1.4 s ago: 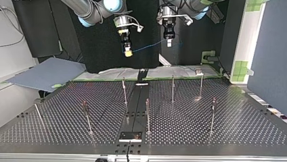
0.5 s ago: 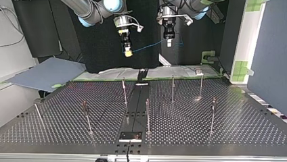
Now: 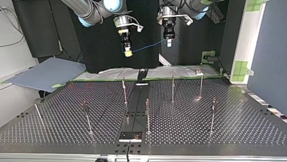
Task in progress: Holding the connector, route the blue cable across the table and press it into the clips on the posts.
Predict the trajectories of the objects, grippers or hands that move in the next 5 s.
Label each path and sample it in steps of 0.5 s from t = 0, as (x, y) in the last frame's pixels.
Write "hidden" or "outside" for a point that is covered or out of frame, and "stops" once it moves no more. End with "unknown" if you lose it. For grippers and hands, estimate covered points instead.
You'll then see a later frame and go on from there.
blue cable with connector: (158, 43) (158, 43) (158, 43) (158, 43) (159, 42) (160, 41) (161, 40) (161, 40) (165, 42) (170, 53) (175, 61)
robot's left gripper: (169, 46) (169, 46) (169, 46) (169, 46) (170, 46) (170, 45) (170, 45) (170, 45) (177, 44) (186, 55) (195, 64)
robot's right gripper: (129, 53) (129, 53) (129, 53) (129, 53) (131, 52) (132, 47) (132, 47) (132, 47) (134, 56) (140, 66) (144, 69)

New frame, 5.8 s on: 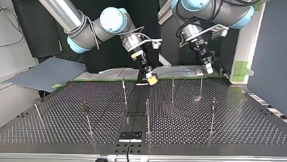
blue cable with connector: (187, 72) (194, 77) (200, 84) (204, 92) (206, 98) (205, 103) (204, 105) (204, 103) (203, 102) stops
robot's left gripper: (210, 72) (217, 81) (225, 90) (229, 100) (232, 105) (229, 112) (228, 113) (229, 109) (224, 103) (218, 89) (218, 88)
robot's right gripper: (154, 80) (161, 85) (166, 90) (170, 96) (173, 105) (173, 112) (171, 112) (171, 108) (170, 107) (169, 106) (167, 106)

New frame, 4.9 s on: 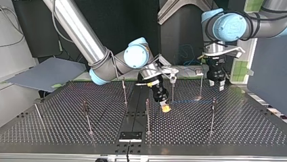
blue cable with connector: (202, 100) (202, 100) (201, 101) (200, 103) (199, 103) (199, 102) (200, 98) (204, 91) (207, 88) (205, 82) (204, 84)
robot's left gripper: (218, 88) (219, 89) (209, 92) (201, 96) (197, 102) (199, 108) (200, 105) (198, 95) (194, 86) (190, 75) (185, 75)
robot's right gripper: (167, 106) (167, 106) (166, 106) (162, 108) (162, 108) (162, 108) (162, 108) (162, 103) (159, 91) (156, 81) (152, 81)

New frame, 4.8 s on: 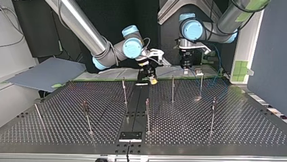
blue cable with connector: (204, 85) (203, 83) (201, 81) (199, 81) (198, 84) (198, 86) (197, 83) (194, 85) (192, 86) stops
robot's left gripper: (186, 73) (184, 78) (184, 81) (185, 86) (186, 94) (188, 89) (187, 82) (183, 76) (171, 75) (157, 75) (162, 81)
robot's right gripper: (154, 79) (151, 82) (148, 83) (144, 87) (141, 89) (140, 89) (141, 88) (140, 89) (139, 89) stops

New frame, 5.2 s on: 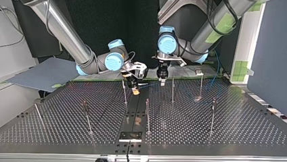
blue cable with connector: (191, 87) (191, 87) (191, 87) (190, 87) (189, 88) (187, 88) (185, 89) (180, 92) (170, 95) (163, 97) (160, 99)
robot's left gripper: (161, 83) (160, 86) (159, 86) (161, 87) (162, 87) (164, 87) (165, 90) (168, 97) (171, 104) (167, 103) (165, 106)
robot's right gripper: (137, 90) (137, 90) (137, 90) (137, 90) (136, 92) (132, 90) (131, 90) (124, 95) (114, 98) (119, 96) (118, 97)

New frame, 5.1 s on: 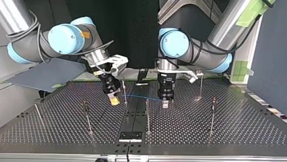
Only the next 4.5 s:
blue cable with connector: (160, 100) (157, 103) (156, 104) (155, 106) (153, 107) (151, 104) (149, 102) stops
robot's left gripper: (165, 107) (165, 112) (169, 122) (168, 121) (168, 112) (161, 101) (153, 96) (138, 93) (129, 92) (133, 105)
robot's right gripper: (118, 98) (112, 102) (107, 107) (102, 109) (103, 108) (102, 108) (101, 109) stops

